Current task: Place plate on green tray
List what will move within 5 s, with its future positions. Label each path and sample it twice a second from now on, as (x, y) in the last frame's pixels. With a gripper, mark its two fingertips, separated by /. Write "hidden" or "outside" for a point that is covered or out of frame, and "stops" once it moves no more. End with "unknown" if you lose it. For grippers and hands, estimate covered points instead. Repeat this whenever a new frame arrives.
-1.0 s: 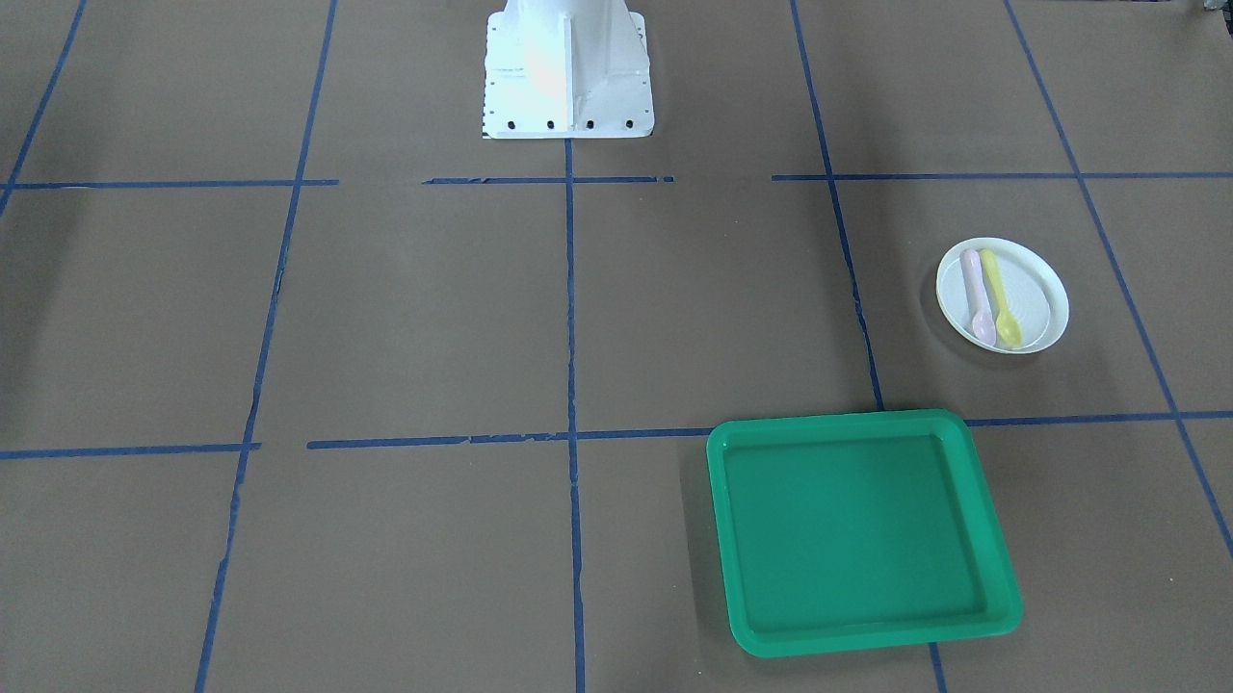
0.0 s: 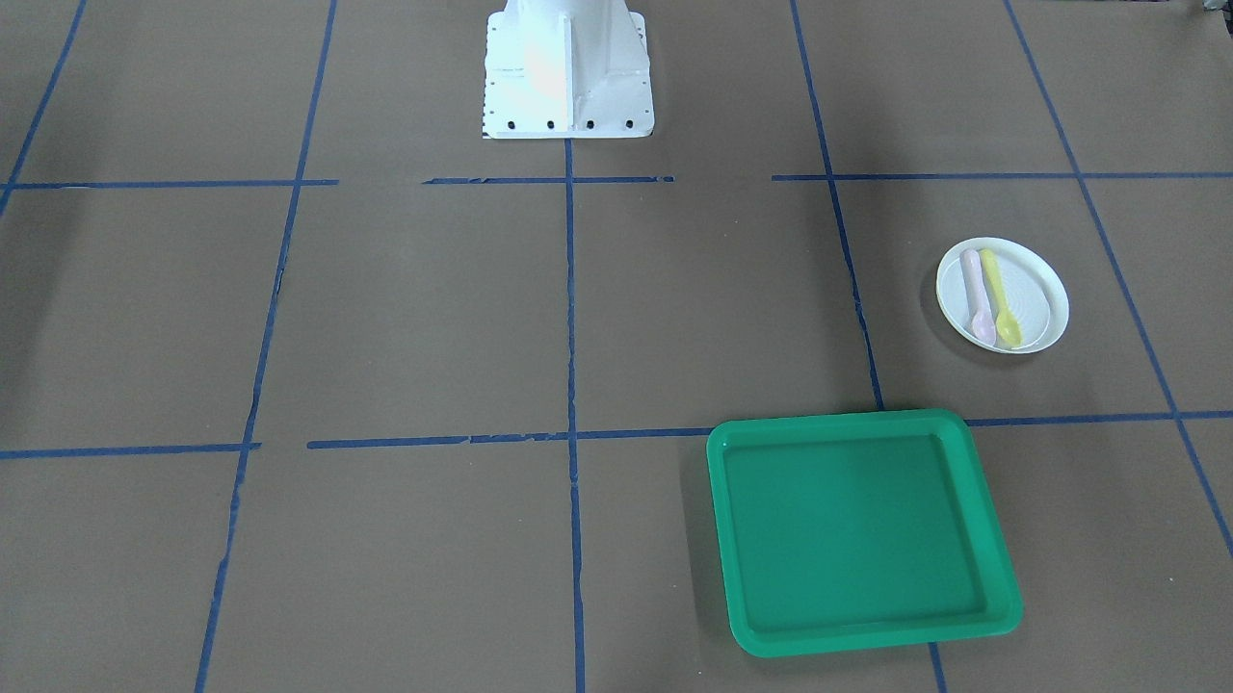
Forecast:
white plate with two spoons: (1002, 295) (1002, 295) (1002, 295) (1002, 295) (1002, 295) (984, 286) (963, 276) (901, 384) (877, 489) (862, 523) (855, 526)
robot's left gripper: outside/(1226, 215) (1188, 290)/(1127, 281) (1115, 308)/(1058, 302) (1093, 310)/(1042, 305) (1074, 310)/(1044, 307) (1043, 299)/(1041, 298) (1013, 288)/(1012, 288) (963, 378)/(961, 378) (946, 495)/(944, 495) (929, 515)/(926, 515) (960, 497)/(911, 497)

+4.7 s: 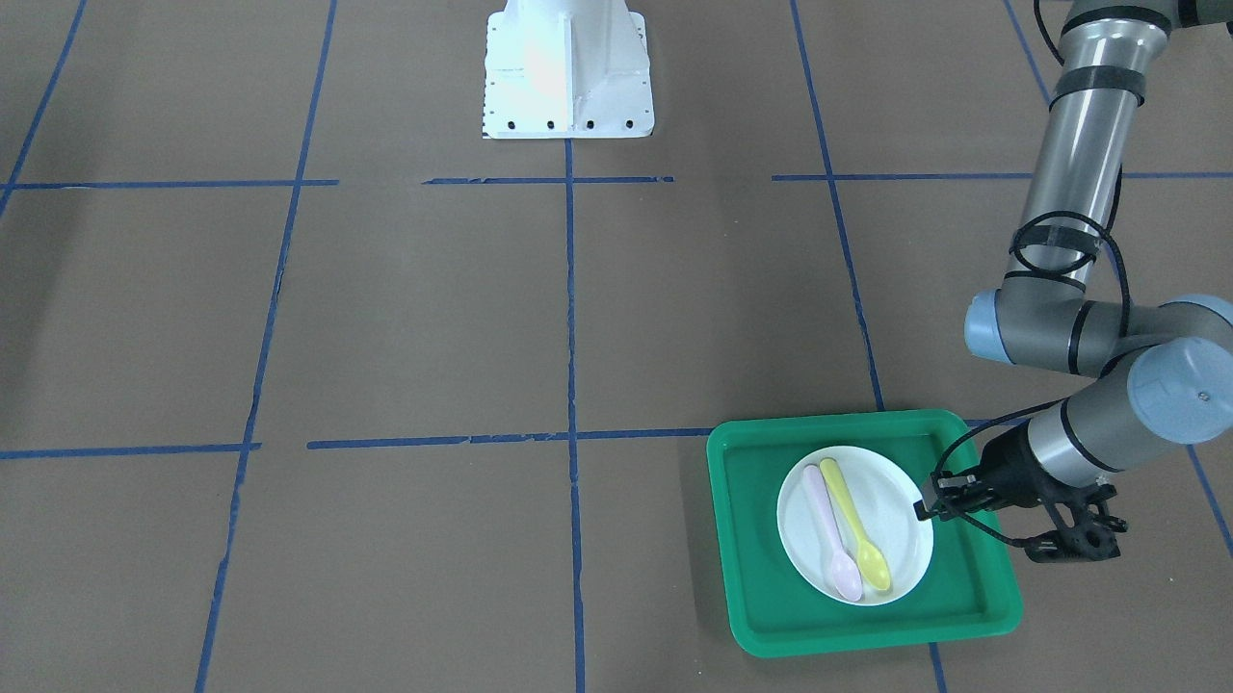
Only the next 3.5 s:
robot's left gripper: (934, 514)/(913, 514) (993, 463)/(930, 466) (1164, 336)/(1087, 335) outside/(1231, 207) outside stops

